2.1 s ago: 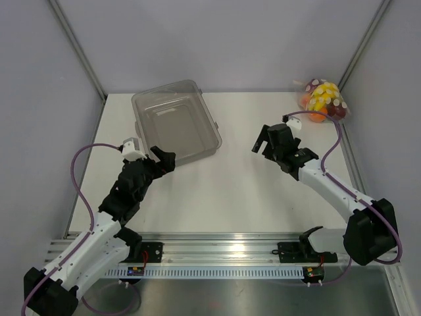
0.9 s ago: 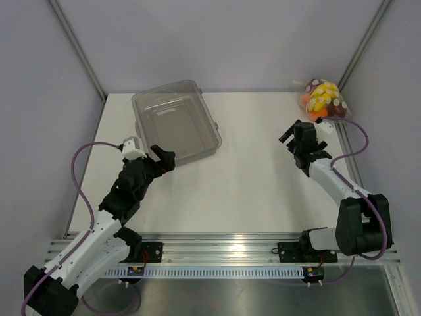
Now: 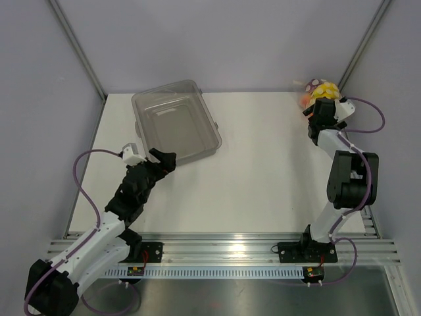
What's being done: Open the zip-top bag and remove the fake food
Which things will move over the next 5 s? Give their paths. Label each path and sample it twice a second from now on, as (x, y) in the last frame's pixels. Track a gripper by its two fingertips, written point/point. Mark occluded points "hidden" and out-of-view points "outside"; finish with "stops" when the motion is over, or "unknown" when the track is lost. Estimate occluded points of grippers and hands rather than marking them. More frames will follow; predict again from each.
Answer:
polka-dot zip-top bag of fake food: (323, 101) (323, 101) (323, 101) (323, 101) (322, 103) (301, 120) (293, 134) (286, 148) (287, 153) stops
robot's right gripper: (312, 112)/(324, 128) (315, 107)/(326, 122) (316, 101)/(325, 113) (318, 108)/(318, 108) (314, 114)/(314, 114) (291, 125)/(291, 125) (274, 142)/(274, 142) (280, 160)/(280, 160) (291, 162)/(305, 175) (293, 156)/(309, 171) (269, 150)/(282, 163)

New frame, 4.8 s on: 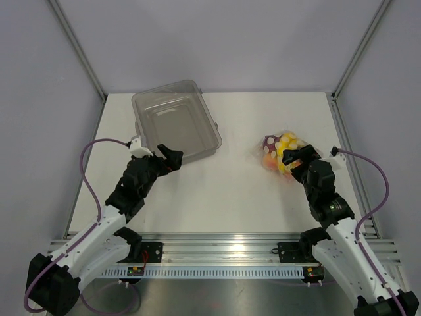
polka-dot zip-top bag of fake food: (288, 154) (288, 154) (288, 154) (288, 154) (288, 154) (287, 154) (283, 156) (273, 157) (269, 159) (269, 159) (261, 163)
robot's left gripper: (163, 157)/(181, 152) (163, 156)/(181, 150) (162, 155)/(180, 150) (161, 156)/(180, 150) (161, 156)/(179, 151) (161, 157)/(179, 151) (161, 158)/(179, 152) (159, 158)/(177, 152) (159, 158)/(177, 152) (168, 153)/(186, 151) (178, 151)/(195, 156)
robot's right gripper: (285, 151)/(299, 166) (256, 146)/(272, 156) (242, 149)/(264, 151) (242, 152)/(262, 148) (247, 150)/(263, 145) (251, 152)/(261, 148) (255, 153)/(255, 153) (242, 159)/(242, 159) (247, 157)/(247, 157) (256, 155)/(256, 155) (242, 160)/(242, 160)

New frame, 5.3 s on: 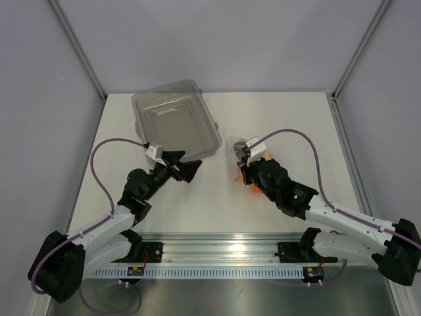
polka-dot zip-top bag of fake food: (254, 165) (251, 169) (250, 172) (251, 173) (253, 173) (256, 172) (259, 172) (259, 172) (258, 173) (256, 173) (256, 175)
robot's left gripper: (186, 152)/(201, 160) (203, 150)/(219, 166) (215, 148)/(228, 167) (229, 146)/(238, 168) (237, 153)/(242, 170) (232, 148)/(240, 167) (233, 149)/(244, 170) (243, 160)/(252, 183) (244, 157)/(254, 175) (250, 163)/(251, 164) (248, 167)/(248, 167)
robot's right gripper: (239, 162)/(239, 162) (235, 167)/(235, 167) (238, 168)/(238, 168) (242, 166)/(242, 166) (247, 164)/(247, 164) (263, 159)/(263, 159) (260, 160)/(260, 160) (257, 159)/(257, 159) (254, 158)/(254, 158) (253, 158)/(253, 158) (254, 156)/(268, 154)

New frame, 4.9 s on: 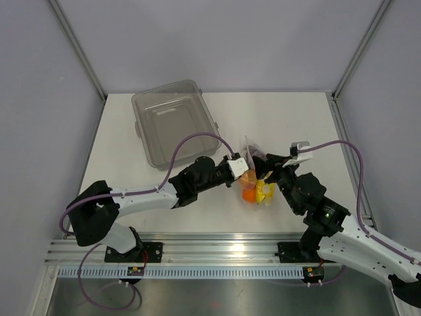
polka-dot zip-top bag of fake food: (256, 174) (255, 177) (248, 185) (247, 188) (247, 190) (247, 190) (247, 187) (250, 178) (254, 171) stops
robot's left gripper: (248, 166)/(248, 166) (246, 171)/(246, 171) (242, 174)/(242, 174) (242, 178)/(242, 178) (242, 182)/(242, 182) (242, 185)/(242, 185) (242, 185)/(241, 185) (238, 162)/(242, 185) (236, 138)/(250, 161) (238, 145)/(255, 161) (245, 156)/(264, 173)
robot's right gripper: (254, 156)/(267, 154) (256, 153)/(278, 153) (252, 142)/(277, 144) (251, 134)/(273, 141) (246, 142)/(264, 148) (243, 149)/(259, 154) (251, 155)/(251, 155) (263, 147)/(263, 147) (266, 147)/(266, 147) stops

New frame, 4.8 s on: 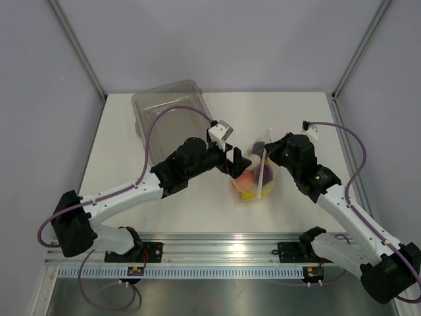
polka-dot zip-top bag of fake food: (253, 170) (255, 168) (257, 167) (260, 165) (255, 166) (245, 168) (237, 174) (233, 176) (229, 178) (226, 177) (223, 175)
robot's left gripper: (234, 148)/(252, 162) (248, 156)/(268, 175) (252, 159)/(266, 171) (259, 165)/(260, 165) (249, 160)/(249, 160) (236, 157)/(236, 157) (228, 166)/(228, 166) (222, 166)/(222, 166) (221, 170)/(221, 170) (215, 164)/(215, 164) (214, 164)/(214, 164)
robot's right gripper: (267, 146)/(267, 146) (267, 146)/(267, 146) (268, 146)/(268, 146) (268, 145)/(268, 145) (274, 143)/(275, 145) (272, 143)/(280, 146) (262, 149)/(281, 150) (255, 159)/(273, 152) (248, 164)/(263, 154) (244, 170)/(253, 161) (243, 168)/(256, 158)

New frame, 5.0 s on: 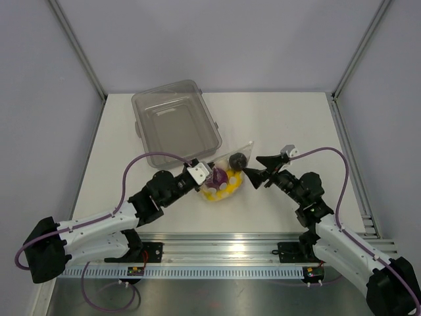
polka-dot zip-top bag of fake food: (223, 175) (224, 176) (224, 176) (226, 177) (221, 183) (217, 186) (217, 186) (216, 187) (218, 192) (220, 195) (222, 196)
robot's left gripper: (214, 164)/(214, 164) (215, 166)/(215, 166) (215, 166)/(215, 166) (215, 166)/(215, 166) (214, 157)/(219, 164) (220, 162)/(226, 173) (227, 166)/(230, 174) (229, 168)/(229, 168) (226, 173)/(226, 173) (228, 178)/(228, 178) (228, 178)/(228, 178)
robot's right gripper: (244, 168)/(256, 157) (248, 160)/(259, 151) (245, 160)/(252, 151) (248, 156)/(248, 155) (234, 164)/(234, 164) (234, 165)/(234, 165) (234, 166)/(234, 166) (232, 171)/(237, 161) (233, 177)/(241, 162) (232, 182)/(238, 165) (234, 177)/(234, 177)

